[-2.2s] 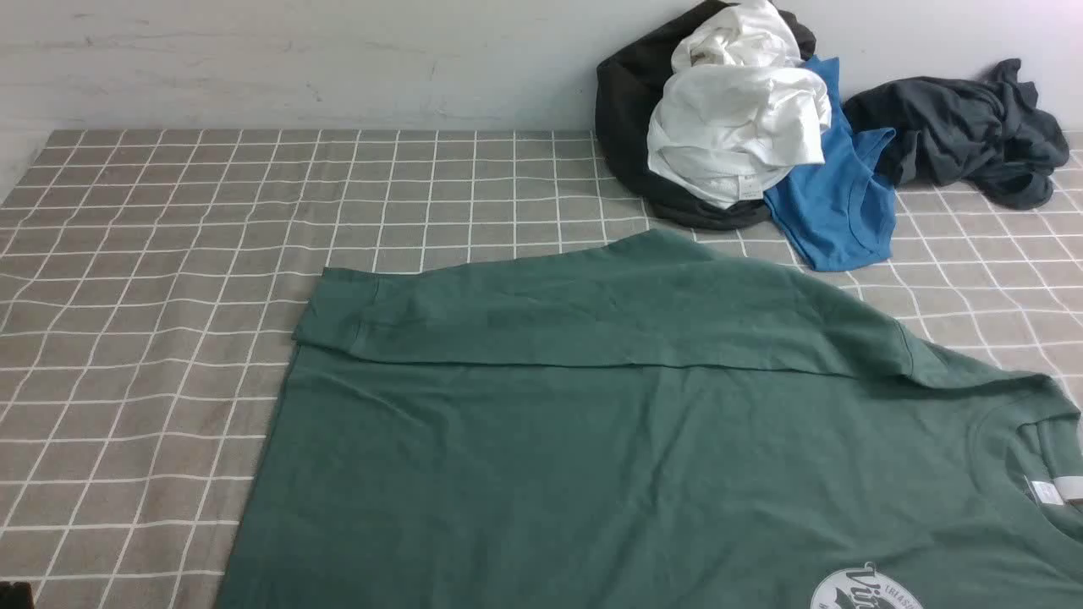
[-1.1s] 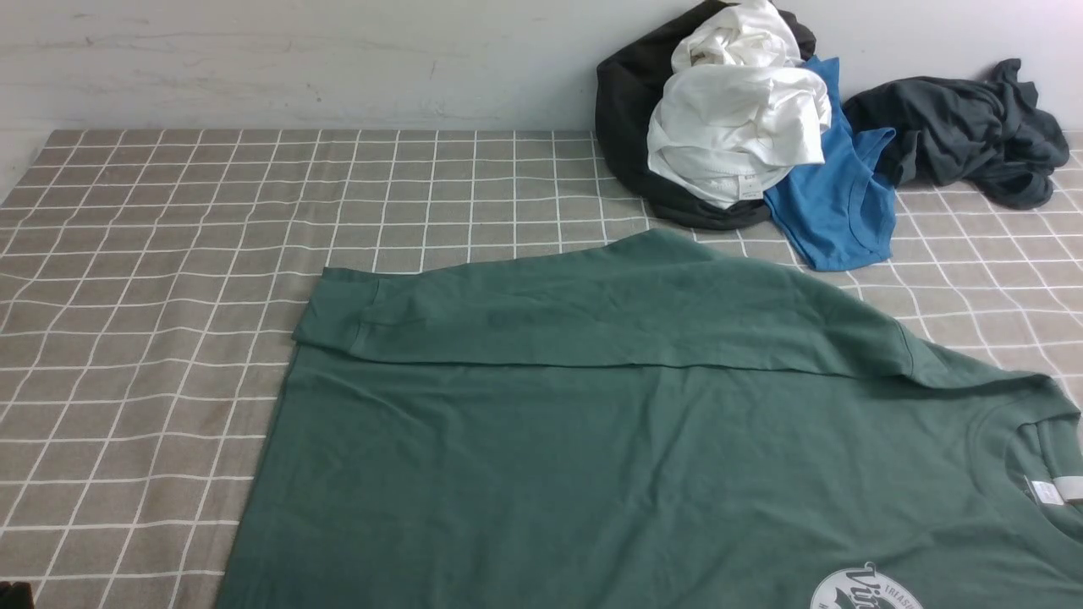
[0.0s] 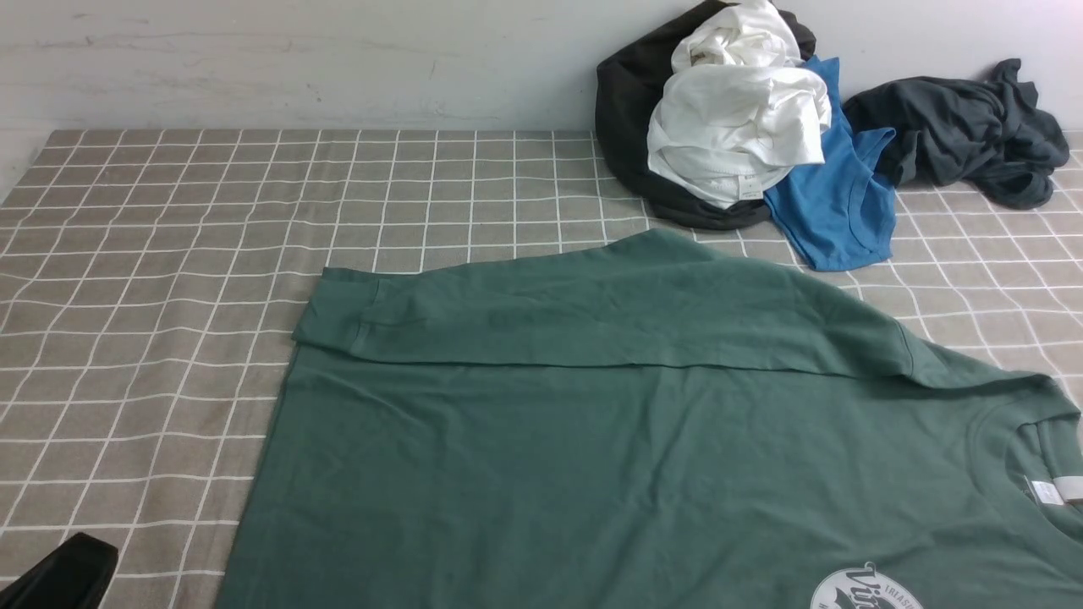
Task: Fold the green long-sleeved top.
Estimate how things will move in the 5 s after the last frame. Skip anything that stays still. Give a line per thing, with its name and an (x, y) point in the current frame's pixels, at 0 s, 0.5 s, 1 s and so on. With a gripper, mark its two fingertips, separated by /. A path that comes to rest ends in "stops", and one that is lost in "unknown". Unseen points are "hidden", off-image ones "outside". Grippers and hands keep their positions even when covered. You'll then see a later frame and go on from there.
robot's left gripper: (94, 554)/(94, 554) (72, 507)/(72, 507) (107, 562)/(112, 565) outside outside (325, 574)/(326, 575) (338, 416)/(344, 425) (299, 302)/(359, 330) (332, 319)/(387, 333) (351, 334)/(371, 340) (357, 317)/(359, 317)
robot's right gripper: outside outside (1056, 370)/(1056, 370) outside outside outside outside (938, 491)/(938, 491) (898, 466)/(899, 466) (892, 456)/(892, 456) (896, 453)/(896, 452)

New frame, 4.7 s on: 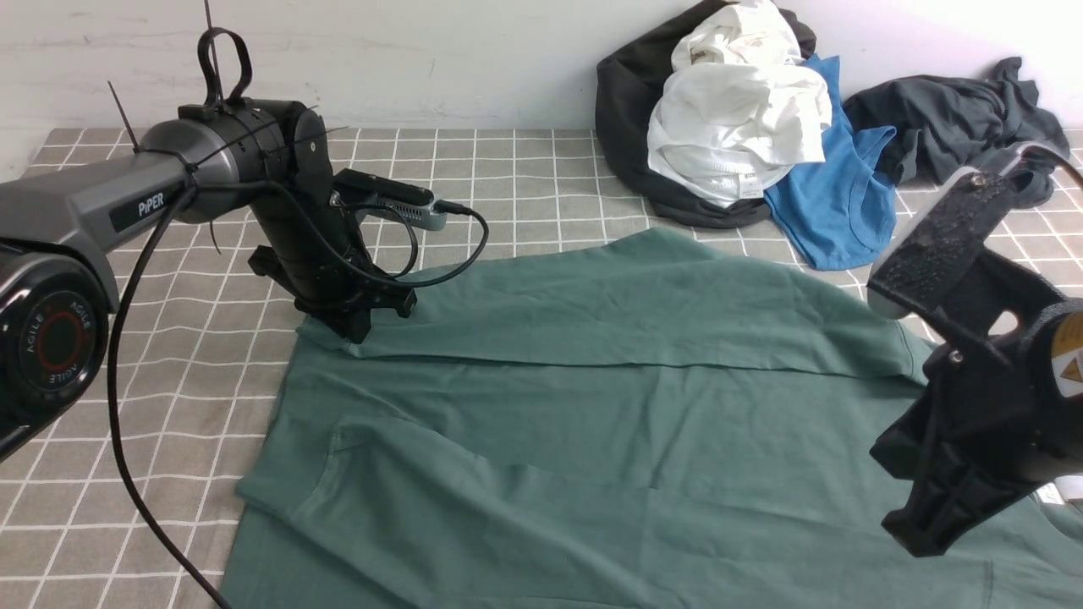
robot's left gripper: (359, 336)/(361, 337) (340, 294)/(342, 295) (272, 507)/(276, 508) (300, 582)/outside outside outside outside outside outside outside (232, 568)/(234, 571)
robot's right gripper: (891, 456)/(891, 456) (900, 450)/(900, 450) (896, 481)/(897, 480) outside outside outside outside outside outside outside (949, 547)/(950, 541)

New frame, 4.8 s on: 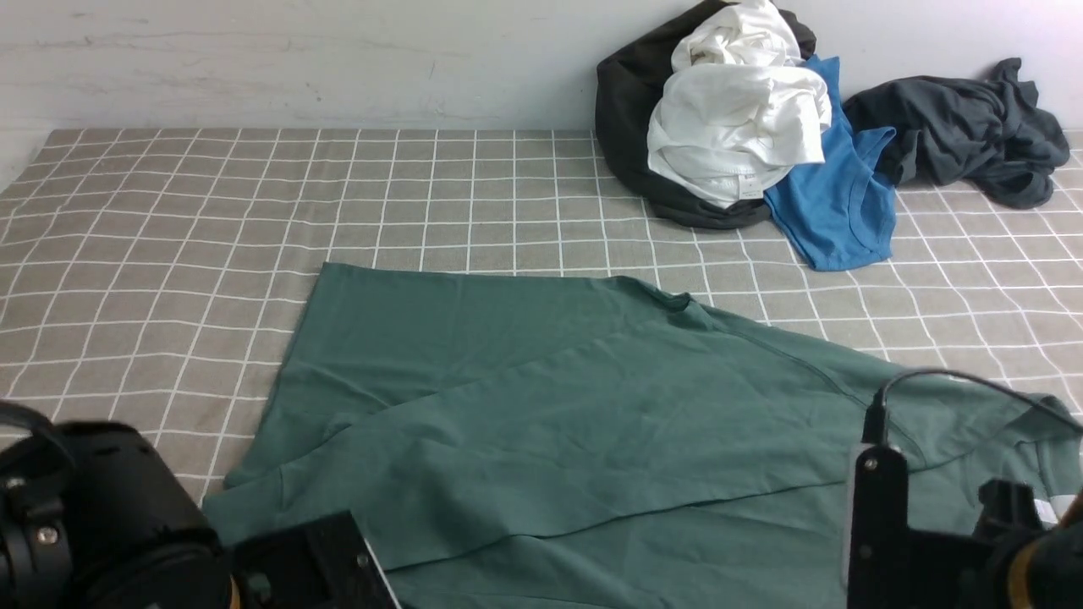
green long-sleeved top: (626, 462) (618, 418) (610, 375) (612, 375) (613, 376) (613, 373) (613, 369) (613, 369) (613, 369) (638, 357) (693, 333)
robot's left gripper: outside (277, 332)/(279, 335) (322, 239)/(324, 241) (293, 234)/(320, 260) (294, 252)/(325, 270) (325, 270)/(325, 270) (324, 263)/(324, 263) (332, 253)/(332, 253) (354, 257)/(354, 257) (356, 255)/(356, 255) (190, 112)/(190, 112)
robot's right gripper: outside (866, 398)/(868, 395) (803, 304)/(805, 302) (801, 297)/(832, 281) (653, 353)/(675, 336) (669, 317)/(681, 310) (769, 178)/(790, 172) (978, 319)/(1007, 319) (998, 415)/(1075, 424) (995, 390)/(1011, 390) (1053, 140)/(1065, 136)

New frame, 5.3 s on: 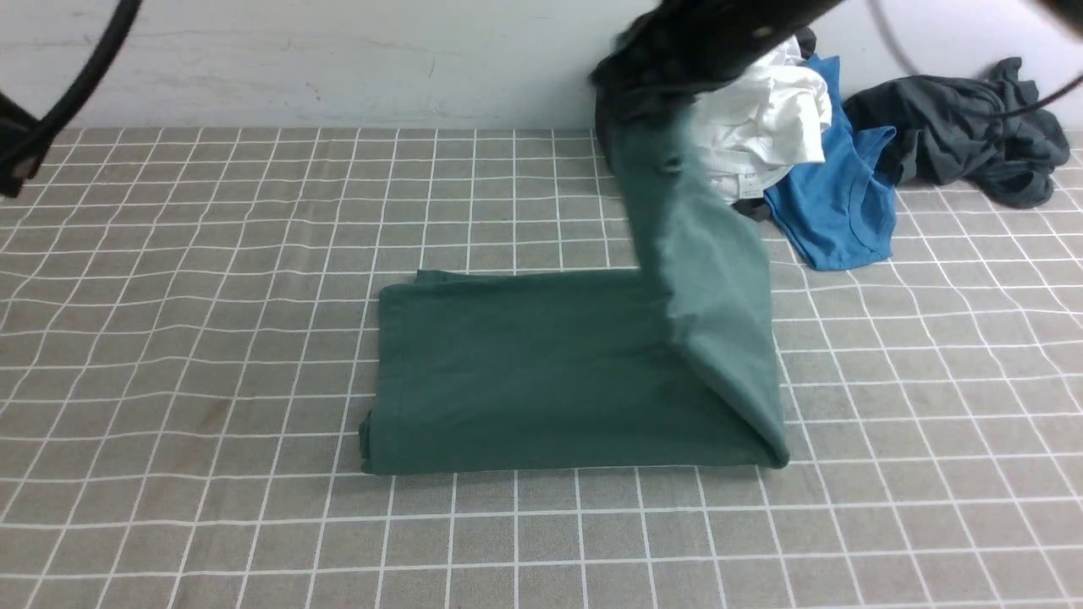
green long-sleeved top: (601, 345) (566, 368) stops
robot's left gripper: (17, 148)/(17, 148) outside outside outside outside outside outside outside outside outside outside
robot's right gripper: (606, 110)/(615, 105) (382, 308)/(398, 300) (440, 197)/(491, 169) (777, 290)/(777, 290) outside outside outside outside outside stops

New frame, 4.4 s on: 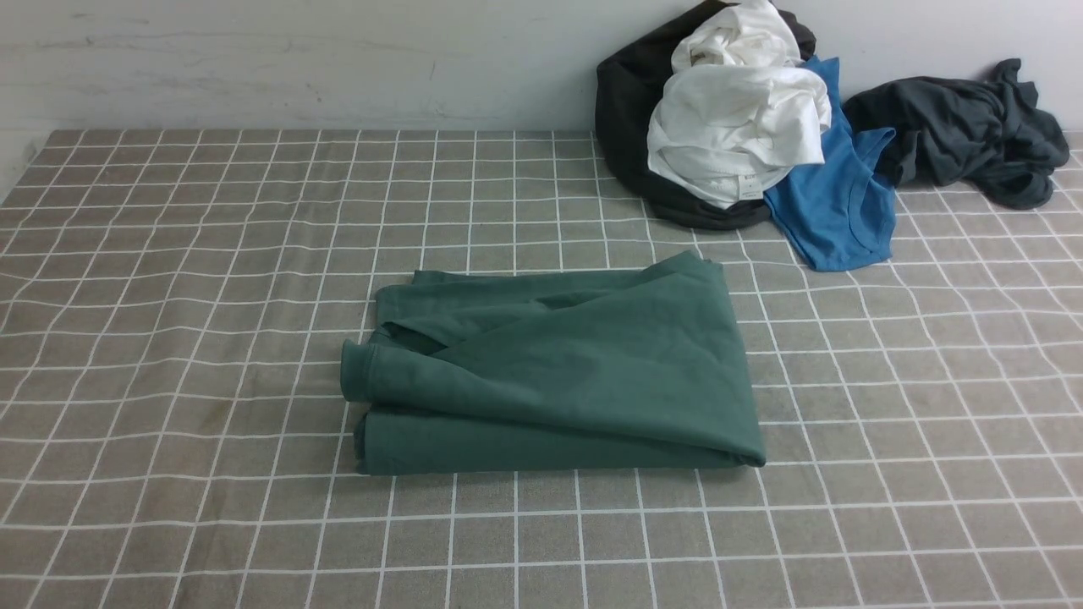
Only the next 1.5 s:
robot's left gripper: outside outside outside (17, 607)/(17, 607)

